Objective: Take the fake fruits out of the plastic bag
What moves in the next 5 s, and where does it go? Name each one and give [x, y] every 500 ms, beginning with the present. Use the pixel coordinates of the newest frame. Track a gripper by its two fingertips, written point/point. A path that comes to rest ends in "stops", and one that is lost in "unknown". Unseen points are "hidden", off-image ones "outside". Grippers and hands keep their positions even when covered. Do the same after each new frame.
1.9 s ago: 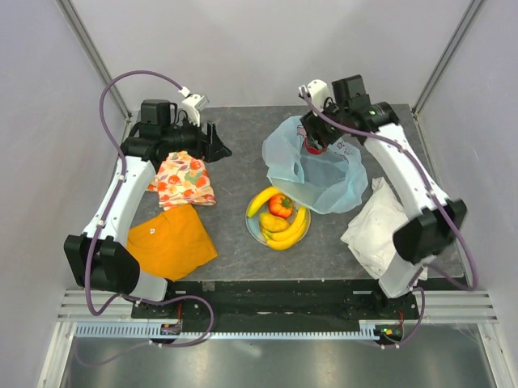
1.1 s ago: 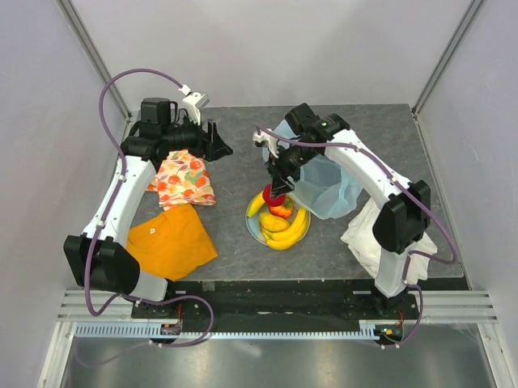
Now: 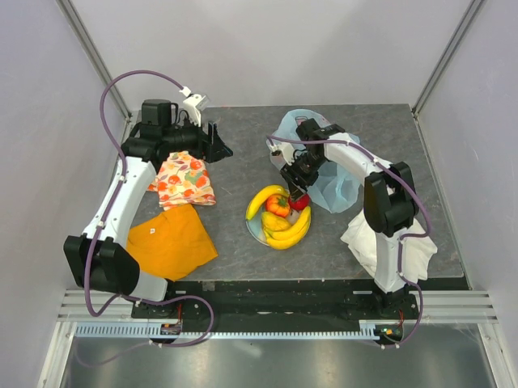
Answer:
light blue plastic bag: [316, 162] [316, 162] [316, 162] [319, 162] [323, 163] [328, 164] [325, 164] [313, 160] [289, 153] [288, 160] [287, 164]
robot's left gripper: [218, 145]/[232, 152] [219, 146]/[233, 153] [224, 148]/[238, 155] [242, 144]/[255, 153] [286, 144]/[301, 160] [301, 159]/[308, 181] [302, 156]/[300, 176] [284, 157]/[284, 157] [250, 139]/[250, 139] [248, 156]/[248, 156] [246, 135]/[246, 135]
robot's right gripper: [293, 201]/[299, 192] [293, 204]/[299, 196] [292, 212]/[301, 199] [305, 168]/[318, 154] [316, 165]/[331, 158] [324, 157]/[341, 156] [321, 158]/[337, 159] [316, 162]/[331, 162] [291, 156]/[305, 151] [285, 149]/[296, 142] [274, 155]/[282, 150]

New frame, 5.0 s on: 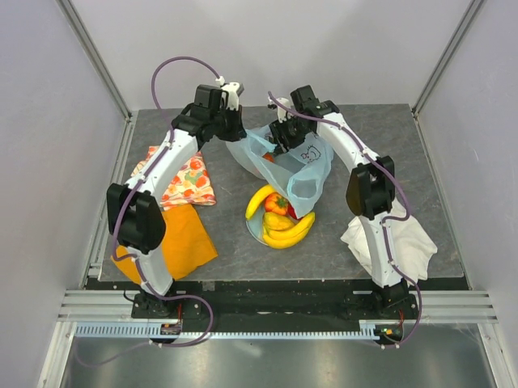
light blue plastic bag: [287, 164] [286, 161] [286, 159] [288, 159] [298, 160] [335, 181] [329, 176] [322, 166] [314, 155] [310, 152] [311, 152]
green fruit: [274, 146] [275, 145] [276, 144] hidden hidden hidden [317, 166] hidden hidden hidden [299, 144]
small orange-red fruit: [268, 159] [262, 156] [260, 154] [263, 155] [269, 161] [293, 177] hidden hidden [295, 162] stops
robot's left gripper: [246, 135]/[246, 135] [253, 138]/[253, 138] [255, 140]/[255, 140] [255, 140]/[255, 140] [260, 142]/[260, 142] [284, 161]/[284, 161] [291, 142]/[291, 142] [293, 146]/[293, 146] [292, 150]/[292, 150] stops
robot's right gripper: [274, 155]/[282, 150] [269, 156]/[285, 148] [265, 144]/[281, 136] [268, 146]/[279, 142] [307, 172]/[324, 167] [324, 193]/[342, 184] [311, 177]/[326, 169] [304, 156]/[324, 146] [297, 150]/[315, 141] [293, 148]/[304, 143] [316, 144]/[316, 144]

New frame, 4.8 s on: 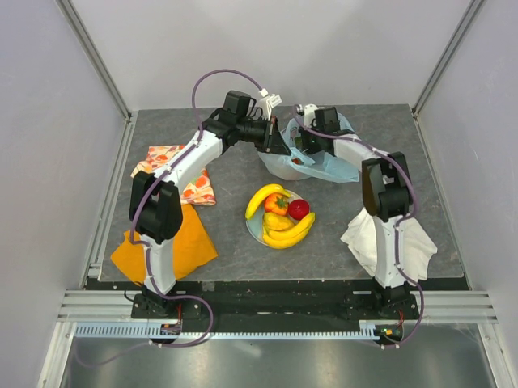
light blue plastic bag: [310, 152] [312, 153] [330, 168] [339, 177] [330, 174] [323, 168] [322, 165] [326, 169] stops
green fruit: [299, 144] hidden [323, 167] [322, 165] [322, 162] [321, 158] [325, 157] hidden hidden hidden hidden
small orange-red fruit: [296, 162] [295, 164] [302, 172] [309, 176] [307, 175] [304, 173] [303, 171] hidden [303, 173] hidden hidden
robot's left gripper: [291, 153]/[291, 153] [288, 158]/[288, 158] [297, 151]/[297, 151] [297, 163]/[297, 163] [296, 160]/[296, 160] [297, 163]/[297, 163] [297, 149]/[297, 149] [259, 117]/[274, 127] [189, 135]/[211, 146] [178, 151]/[200, 162] [187, 148]/[207, 158]
robot's right gripper: [304, 148]/[304, 148] [321, 148]/[322, 147] [369, 190]/[371, 189] [334, 187]/[335, 186] [317, 175]/[336, 164] [308, 159]/[327, 152] [321, 155]/[337, 145] [302, 175]/[311, 154] [249, 228]/[239, 209] [261, 226]/[249, 207] [303, 209]/[300, 189]

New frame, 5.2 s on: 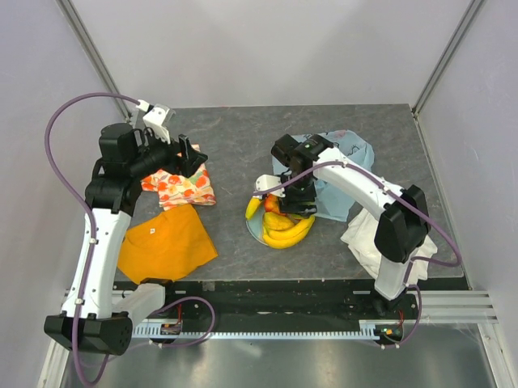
light blue plastic bag: [325, 171] [325, 172] [325, 171] [323, 175] [323, 174] [321, 174] [318, 173] [311, 173] [312, 167] [319, 162] [320, 160]
small orange-red fruit: hidden hidden hidden [300, 168] [300, 168] [299, 166] [296, 164] [279, 161] [281, 156] [289, 155] [289, 155]
robot's left gripper: [186, 146]/[206, 155] [188, 144]/[207, 152] [192, 143]/[210, 151] [208, 130]/[224, 137] [218, 135]/[233, 143] [222, 139]/[236, 146] [227, 142]/[241, 149] [228, 141]/[243, 149] [233, 139]/[247, 147] [241, 137]/[254, 145] [243, 137]/[256, 145]
robot's right gripper: [304, 217]/[301, 198] [300, 226]/[294, 207] [296, 221]/[291, 196] [315, 168]/[325, 144] [316, 164]/[329, 154] [310, 166]/[324, 156] [294, 163]/[309, 156] [284, 177]/[296, 171] [303, 165]/[303, 165] [312, 138]/[313, 138] [320, 165]/[337, 160]

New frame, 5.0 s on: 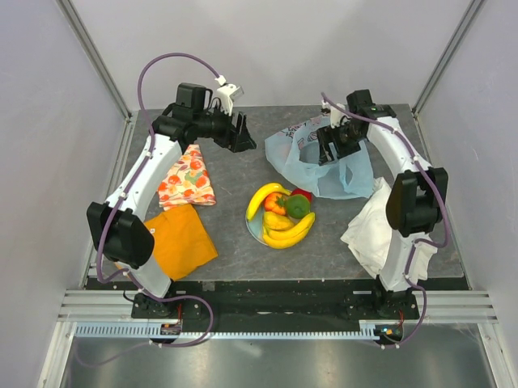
light blue plastic bag: [321, 160] [320, 162] [316, 165] [308, 171] [304, 172] [303, 171] [302, 170] [300, 168] [299, 167] [297, 166] [306, 165]
small orange-red fruit: [289, 155] [292, 155] [290, 156] [283, 160] [278, 161] [276, 160] [273, 158] [270, 157] [268, 156] [269, 158] [279, 161]
robot's left gripper: [243, 137]/[256, 145] [244, 138]/[257, 146] [240, 133]/[255, 142] [237, 129]/[252, 140] [275, 166]/[280, 186] [268, 179]/[268, 195] [267, 182]/[267, 182] [255, 137]/[255, 137] [265, 142]/[265, 142] [271, 150]/[271, 150] [274, 151]/[274, 151]
robot's right gripper: [319, 164]/[336, 158] [309, 175]/[318, 175] [284, 153]/[284, 153] [257, 151]/[270, 142] [294, 143]/[311, 137] [289, 159]/[303, 156] [285, 163]/[299, 161] [284, 158]/[297, 155] [272, 162]/[288, 157] [268, 161]/[284, 156] [283, 166]/[301, 164]

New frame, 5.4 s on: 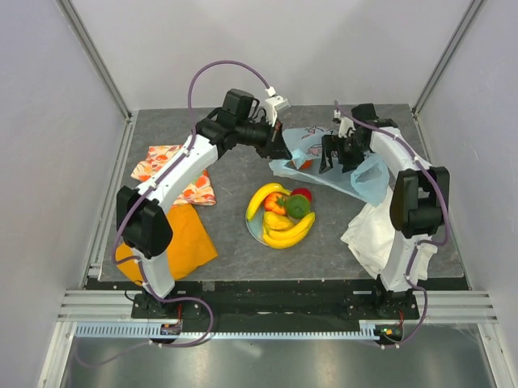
light blue plastic bag: [332, 164] [316, 169] [307, 165] [303, 160] [338, 162] [349, 168] [336, 167] [320, 160] [310, 155] [310, 154] [321, 157]
small orange-red fruit: [303, 164] [292, 165] hidden hidden hidden hidden [330, 163] [320, 150] [314, 143] hidden hidden
robot's left gripper: [291, 156]/[291, 156] [292, 157]/[292, 157] [293, 159]/[293, 159] [293, 159]/[293, 159] [310, 148]/[310, 148] [319, 162]/[319, 162] [320, 162]/[320, 162] [320, 167]/[320, 167] [319, 169]/[319, 169] [318, 168]/[318, 168] [317, 166]/[317, 166]
robot's right gripper: [320, 172]/[341, 171] [292, 167]/[311, 164] [280, 156]/[298, 153] [280, 160]/[288, 158] [357, 174]/[369, 175] [323, 178]/[340, 175] [320, 165]/[342, 162] [307, 158]/[328, 155] [303, 145]/[311, 145] [325, 164]/[325, 164] [358, 191]/[358, 191]

